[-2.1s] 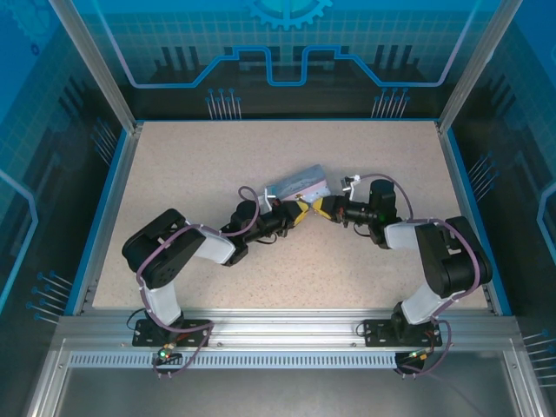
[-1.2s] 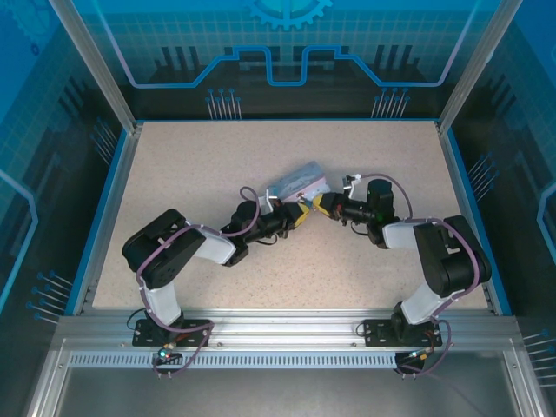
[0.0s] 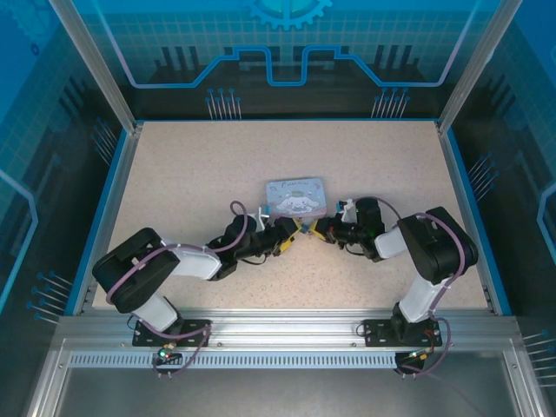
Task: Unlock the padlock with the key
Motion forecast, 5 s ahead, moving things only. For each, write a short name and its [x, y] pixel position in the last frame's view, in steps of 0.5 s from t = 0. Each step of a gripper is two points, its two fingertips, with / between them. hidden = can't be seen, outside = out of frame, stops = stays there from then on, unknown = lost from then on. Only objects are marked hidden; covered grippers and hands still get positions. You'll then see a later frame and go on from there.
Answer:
small silver keys on ring: [310, 232] [309, 234] [309, 233] [308, 233] [302, 232] [298, 235] [297, 238] [296, 238] [296, 238] [298, 237] [301, 235]
robot's left gripper: [293, 238]/[300, 227] [289, 246]/[297, 236] [290, 242]/[301, 236] [288, 238]/[301, 235] [284, 232]/[296, 226] [287, 231]/[299, 225] [288, 229]/[299, 223] [291, 228]/[302, 222] [294, 227]/[303, 224] [298, 225]/[302, 224] [300, 224]/[302, 224]
robot's right gripper: [311, 228]/[311, 228] [311, 232]/[311, 233] [312, 228]/[317, 232] [310, 227]/[315, 231] [300, 222]/[306, 225] [298, 223]/[301, 225] [298, 221]/[304, 225] [302, 225]/[305, 227] [303, 228]/[304, 228] [303, 227]/[303, 227] [306, 224]/[308, 227]

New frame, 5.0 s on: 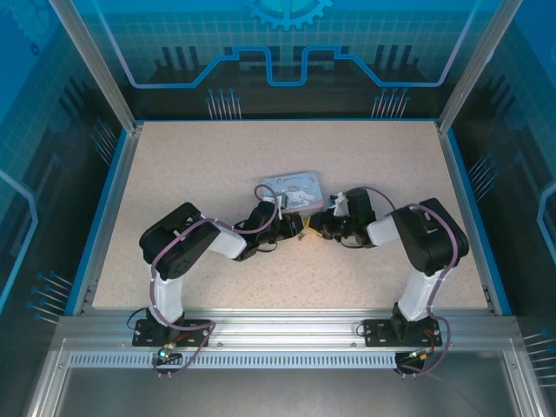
small blue padlock: [299, 223] [301, 218] [304, 213] stops
small silver keys on ring: [301, 235] [308, 229] [309, 224] stops
robot's left gripper: [300, 224]/[302, 224] [304, 218]/[305, 217] [306, 214]/[307, 213] [306, 213]/[307, 212] [303, 211]/[304, 210] [305, 213]/[306, 212] stops
robot's right gripper: [306, 224]/[309, 227] [316, 218]/[321, 225] [310, 219]/[314, 227] [309, 221]/[309, 222] [307, 218]/[307, 218] [311, 213]/[315, 224] [316, 216]/[318, 226] [312, 221]/[313, 228] [311, 221]/[312, 225] stops

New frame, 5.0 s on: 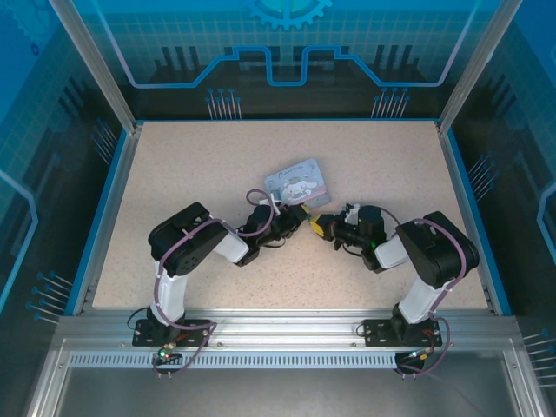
light blue cartoon tin box: [297, 186] [297, 186] [296, 186] [299, 185] [301, 184] [302, 184] [302, 183] [304, 190] [307, 199] stops
small blue padlock: [307, 212] [307, 212] [307, 212] [309, 211] [310, 211] [310, 211] [309, 211] [309, 217] [310, 225] [310, 229] [308, 231]
small silver keys on ring: [311, 221] [312, 221] [313, 221] [315, 221] [316, 221] [315, 220] [314, 220] [313, 226] [312, 235] [312, 242] [309, 242]
robot's left gripper: [307, 213]/[308, 212] [304, 211]/[305, 210] [307, 213]/[308, 212] [309, 212]/[310, 211] [311, 213]/[312, 211] [311, 212]/[312, 211] [311, 212]/[312, 211] [311, 214]/[312, 212] [309, 228]/[311, 227] [303, 234]/[315, 229] [282, 231]/[299, 221]
robot's right gripper: [312, 221]/[312, 221] [310, 218]/[310, 219] [321, 210]/[322, 223] [315, 221]/[328, 222] [318, 233]/[332, 229] [313, 226]/[324, 222] [316, 224]/[317, 223] [319, 219]/[330, 221] [326, 222]/[337, 227] [321, 225]/[332, 231] [313, 235]/[325, 238]

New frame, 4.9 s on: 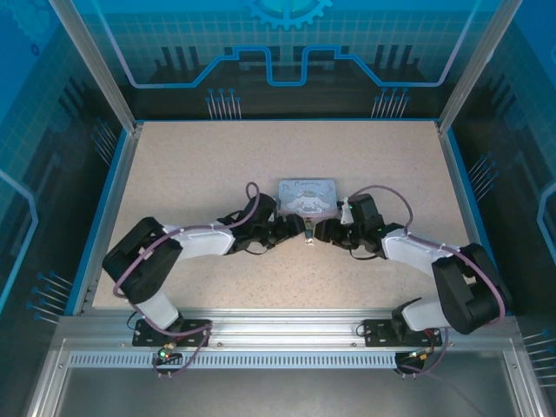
light blue cartoon tin box: [308, 202] [305, 201] [304, 199] [307, 196] [311, 195] [312, 194] [314, 191] [316, 191] [306, 189] [292, 193] [296, 189]
small blue padlock: [308, 231] [306, 229] [305, 226] [303, 225] [308, 222] [308, 220] [307, 214] [305, 214] [310, 211] stops
small silver keys on ring: [309, 242] [309, 241] [308, 238] [299, 235] [302, 234] [302, 230] [299, 217] [295, 215] [301, 219] [306, 224] [307, 222]
robot's left gripper: [286, 237]/[303, 229] [275, 214]/[291, 202] [274, 212]/[290, 199] [275, 207]/[292, 195] [268, 211]/[289, 202] [269, 203]/[292, 196] [274, 203]/[295, 197] [277, 204]/[297, 197] [277, 215]/[299, 206] [271, 210]/[295, 200] [273, 208]/[296, 198]
robot's right gripper: [315, 232]/[327, 236] [307, 232]/[319, 234] [301, 230]/[310, 232] [306, 229]/[307, 229] [309, 226]/[310, 226] [308, 224]/[309, 224] [307, 215]/[307, 216] [316, 221]/[323, 227] [322, 195]/[330, 202] [321, 200]/[329, 207] [307, 210]/[317, 213]

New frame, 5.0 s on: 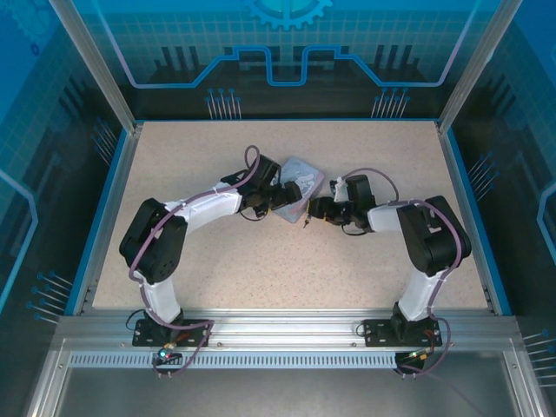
small blue padlock: [310, 209] [311, 209] [311, 209] [313, 207] [315, 204] [323, 202] [336, 201] [341, 203] [346, 205] stops
small silver keys on ring: [307, 222] [306, 220] [304, 218] [305, 216] [308, 214] [314, 210] [326, 204] [330, 207] [336, 210] stops
robot's left gripper: [273, 208]/[296, 198] [271, 208]/[295, 199] [266, 204]/[291, 196] [263, 203]/[290, 197] [266, 202]/[291, 197] [271, 200]/[294, 195] [271, 200]/[295, 195] [259, 203]/[288, 197] [191, 187]/[223, 181] [169, 207]/[200, 202] [174, 196]/[203, 193]
robot's right gripper: [307, 210]/[317, 213] [308, 210]/[313, 212] [310, 212]/[311, 212] [312, 212]/[312, 212] [315, 207]/[316, 207] [321, 199]/[321, 200] [334, 201]/[335, 201] [349, 196]/[364, 215] [383, 186]/[409, 203] [384, 195]/[415, 202] [365, 197]/[394, 196]

